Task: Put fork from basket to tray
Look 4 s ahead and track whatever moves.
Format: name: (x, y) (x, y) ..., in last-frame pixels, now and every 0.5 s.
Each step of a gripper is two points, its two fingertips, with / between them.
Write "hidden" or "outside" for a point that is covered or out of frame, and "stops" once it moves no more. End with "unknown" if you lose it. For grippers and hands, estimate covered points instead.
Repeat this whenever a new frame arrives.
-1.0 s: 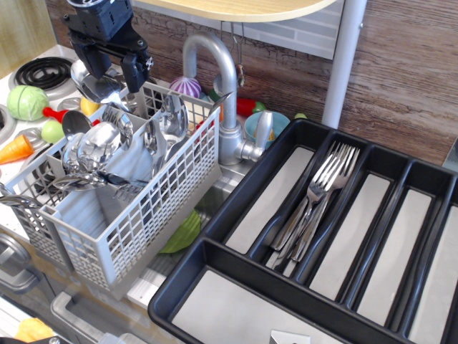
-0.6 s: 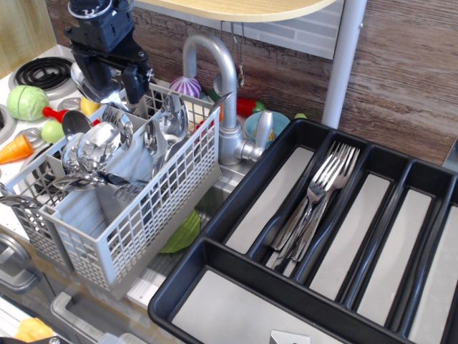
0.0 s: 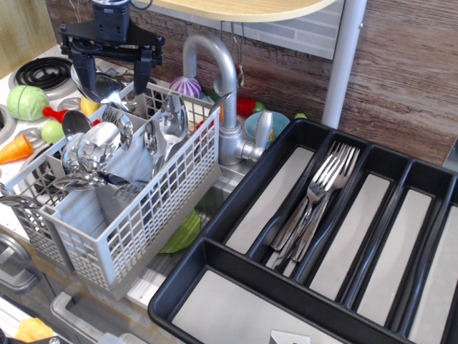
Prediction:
silver fork: (110, 136) (110, 136) (110, 136) (108, 122) (103, 100) (146, 49) (198, 27) (240, 92) (281, 157)
silver spoon: (124, 143) (124, 143) (124, 143) (125, 138) (127, 130) (139, 121) (146, 115) stops
black robot gripper: (90, 90)/(140, 94) (92, 106)/(139, 108) (100, 120)/(135, 121) (100, 106)/(117, 107) (92, 82)/(102, 84) outside outside outside (272, 132)/(286, 128)

